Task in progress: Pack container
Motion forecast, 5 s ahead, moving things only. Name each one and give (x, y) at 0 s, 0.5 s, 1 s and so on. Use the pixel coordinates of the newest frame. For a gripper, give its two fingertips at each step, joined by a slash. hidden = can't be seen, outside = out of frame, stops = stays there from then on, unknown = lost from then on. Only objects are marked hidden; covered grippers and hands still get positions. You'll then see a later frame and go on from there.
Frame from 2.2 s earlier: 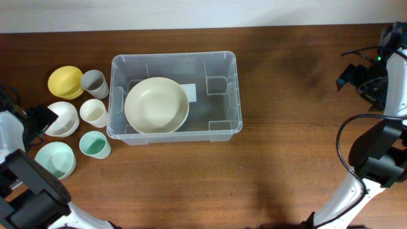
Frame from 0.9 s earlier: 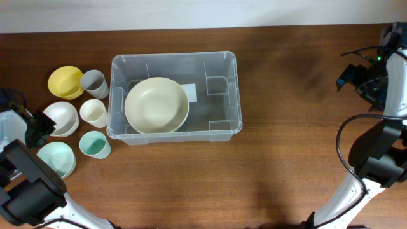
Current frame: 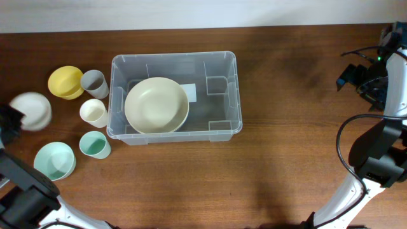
white bowl: (31, 111) (57, 22) (170, 50) (207, 71) (204, 85) (205, 91) stops
yellow bowl: (66, 83) (66, 83) (66, 83) (66, 83) (66, 83) (66, 83) (66, 83) (66, 83) (68, 88) (100, 86) (153, 78)
robot's left gripper: (17, 126)/(17, 126) (49, 31)/(49, 31) (195, 49)/(195, 49) (188, 68)/(188, 68) (188, 72)/(194, 72) (154, 49)/(184, 47) (42, 80)/(68, 57) (44, 113)/(63, 89) (57, 116)/(69, 100) (42, 90)/(42, 90) (122, 18)/(122, 18)

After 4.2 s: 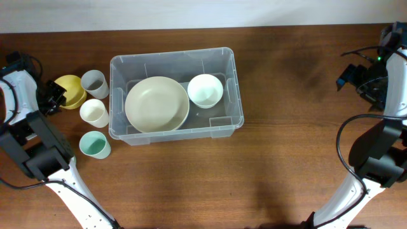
yellow bowl: (69, 92) (122, 83) (175, 74) (216, 69) (211, 77) (207, 85) (206, 89) stops
robot's left gripper: (62, 110)/(65, 107) (24, 54)/(24, 54) (183, 42)/(183, 42) (200, 69)/(200, 69) (195, 76)/(195, 76) (192, 84)/(192, 84) (178, 79)/(205, 80) (114, 46)/(146, 38) (57, 60)/(88, 41) (34, 151)/(54, 117) (47, 194)/(50, 160)

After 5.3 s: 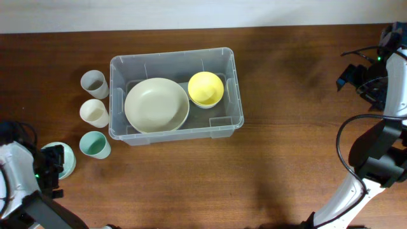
mint green bowl: (55, 161) (55, 161) (49, 151) (41, 134) (84, 95) (193, 71) (213, 72) (210, 79) (207, 86) stops
robot's left gripper: (61, 197)/(62, 165) (66, 194)/(64, 163) (68, 186)/(67, 169) (54, 164)/(54, 164) (72, 43)/(72, 43) (197, 64)/(197, 64) (195, 76)/(195, 76) (190, 80)/(191, 80) (178, 78)/(203, 76) (178, 56)/(178, 56) (188, 73)/(188, 73)

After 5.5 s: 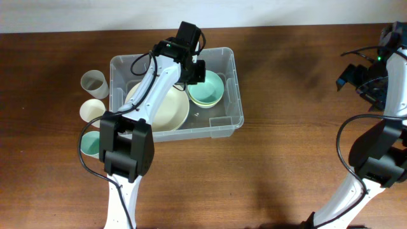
robot's left gripper: (196, 79)/(196, 79) (193, 74)/(193, 74) (184, 74)/(184, 74) (189, 75)/(189, 75) (190, 78)/(190, 78) (191, 80)/(191, 80) (191, 83)/(191, 83) (158, 44)/(190, 45) (70, 70)/(100, 53) (74, 92)/(99, 74) (75, 100)/(95, 84)

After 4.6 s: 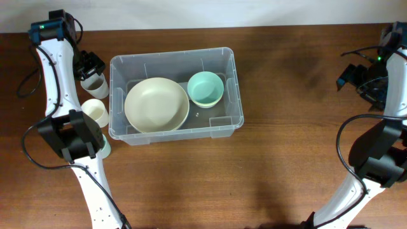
grey cup: (95, 84) (95, 84) (135, 78) (176, 73) (200, 76) (200, 94) (200, 112) (200, 116) stops
robot's left gripper: (75, 93)/(100, 75) (80, 99)/(93, 88) (79, 76)/(79, 75) (158, 38)/(158, 38) (194, 82)/(194, 83) (194, 99)/(194, 100) (192, 109)/(194, 109) (177, 98)/(204, 106) (142, 46)/(177, 48) (68, 85)/(96, 66) (68, 122)/(92, 102)

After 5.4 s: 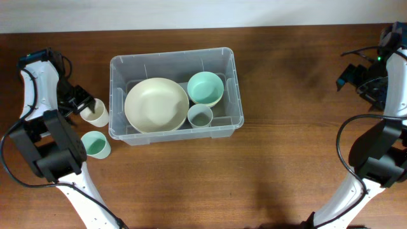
cream cup: (94, 113) (74, 73) (187, 67) (200, 101) (200, 106) (200, 111) stops
mint green cup: (95, 145) (95, 145) (95, 145) (95, 145) hidden hidden hidden hidden (95, 145) (93, 145) (70, 109)
robot's left gripper: (79, 125)/(94, 113) (68, 84)/(68, 83) (177, 71)/(177, 71) (190, 101)/(191, 101) (190, 106)/(194, 106) (168, 94)/(200, 101) (90, 81)/(127, 68) (52, 158)/(75, 127) (73, 174)/(89, 144) (87, 168)/(93, 155) (64, 137)/(64, 136)

